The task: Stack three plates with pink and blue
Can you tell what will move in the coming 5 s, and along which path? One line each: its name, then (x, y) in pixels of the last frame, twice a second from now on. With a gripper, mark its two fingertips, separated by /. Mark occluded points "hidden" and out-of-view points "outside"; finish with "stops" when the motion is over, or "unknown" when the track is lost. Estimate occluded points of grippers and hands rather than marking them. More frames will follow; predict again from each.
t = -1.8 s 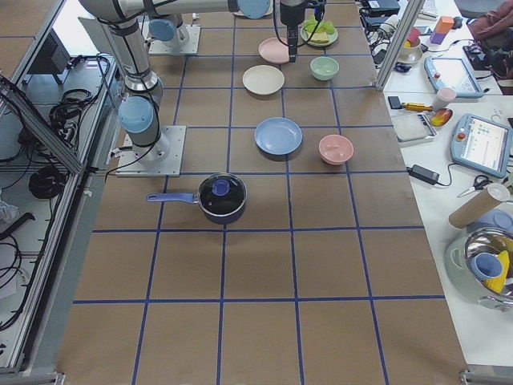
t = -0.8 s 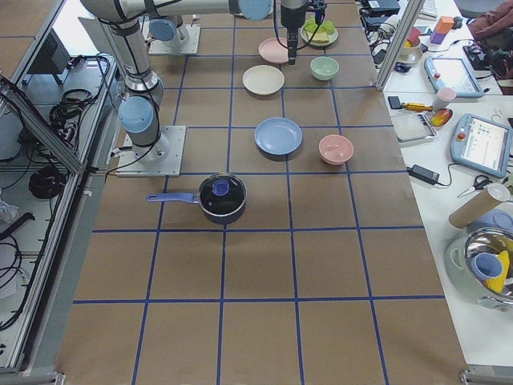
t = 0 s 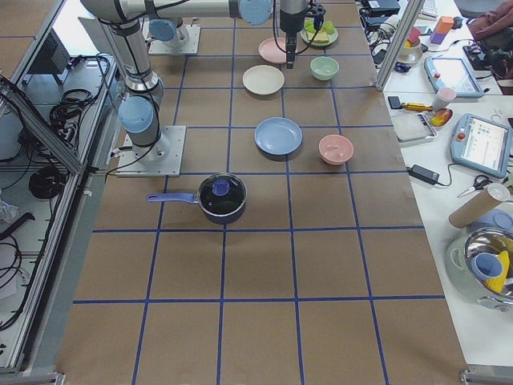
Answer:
pink plate: (278, 51) (278, 51) (278, 51) (278, 51) (278, 51) (278, 51) (279, 48) (282, 41) (277, 49) (269, 63) (265, 71)
robot's left gripper: outside outside outside/(274, 1) (281, 24)/(284, 34) (282, 43)/(284, 54) (281, 55)/(282, 64) (281, 61)/(281, 62) (284, 51)/(284, 51) (280, 51)/(280, 51) (267, 68)/(267, 69) (263, 83)/(263, 84)
robot's right gripper: (291, 51)/(290, 67) (291, 52)/(290, 68) (287, 70)/(285, 86) (283, 101)/(281, 118) (277, 128)/(274, 146) (273, 136)/(271, 154) (276, 141)/(274, 159) (275, 146)/(273, 157) (275, 151)/(274, 152) (277, 146)/(277, 147) (279, 144)/(278, 145)

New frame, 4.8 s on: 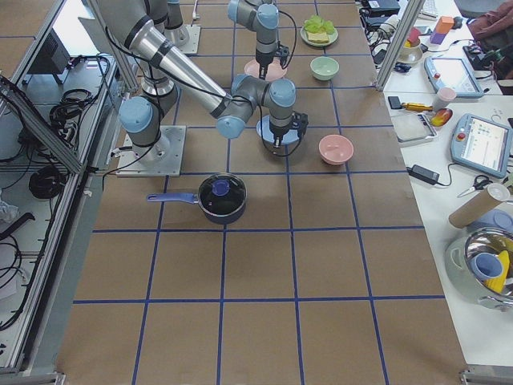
blue plate: (280, 130) (280, 122) (281, 113) (281, 105) (278, 86) (269, 74) (265, 72) (264, 74) stops
robot's left gripper: (264, 78)/(263, 78) (263, 85)/(262, 87) (268, 71)/(267, 82) (279, 36)/(279, 49) (272, 0)/(272, 12) outside stops
robot's right gripper: (278, 144)/(278, 145) (279, 143)/(279, 144) (279, 138)/(279, 139) (277, 120)/(276, 121) (272, 97)/(271, 98) (261, 83)/(261, 83) (257, 82)/(257, 82) (258, 83)/(257, 83) (258, 84)/(258, 85) (268, 79)/(266, 87) (287, 72)/(284, 84)

